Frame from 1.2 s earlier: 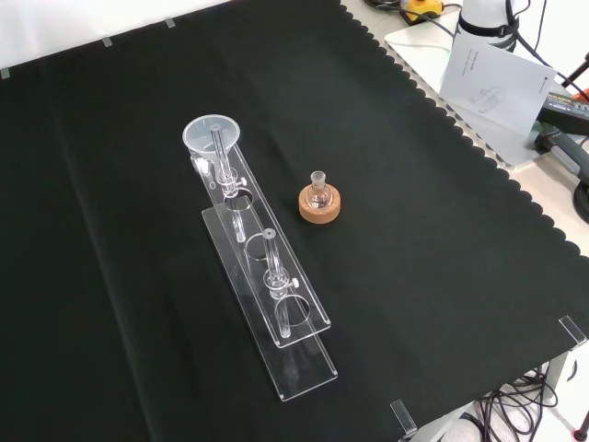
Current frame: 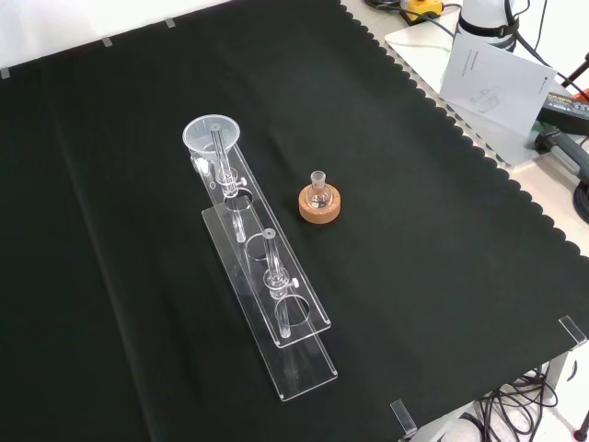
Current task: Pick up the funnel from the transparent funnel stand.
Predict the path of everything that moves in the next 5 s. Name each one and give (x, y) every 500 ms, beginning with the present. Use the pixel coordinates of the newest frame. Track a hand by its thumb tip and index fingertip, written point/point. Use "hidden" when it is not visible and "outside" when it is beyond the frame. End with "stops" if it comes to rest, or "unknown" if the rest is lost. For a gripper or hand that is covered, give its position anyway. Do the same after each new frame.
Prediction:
white five-fingered robot hand: outside outside (264, 6)/(182, 0) (260, 54)/(179, 41) (256, 91)/(170, 85) (252, 128)/(162, 129) (252, 136)/(163, 139) (252, 144)/(164, 150) (252, 150)/(166, 157) (251, 154)/(169, 162) (245, 151)/(175, 154)

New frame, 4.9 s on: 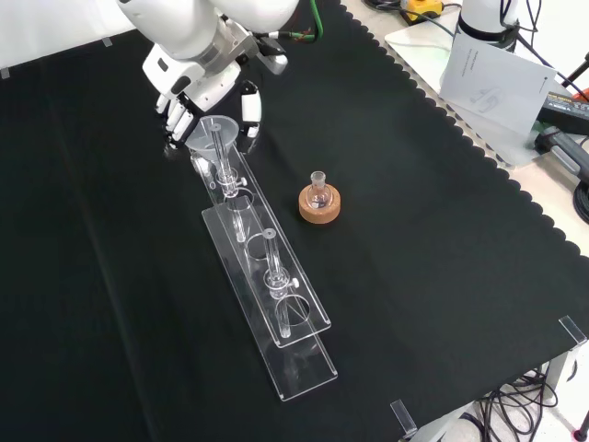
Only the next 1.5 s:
translucent plastic funnel: (212, 140) (217, 129) (218, 93) (240, 71)
white five-fingered robot hand: (245, 152)/(174, 157) (244, 146)/(180, 141) (245, 118)/(179, 102) (265, 97)/(199, 79)

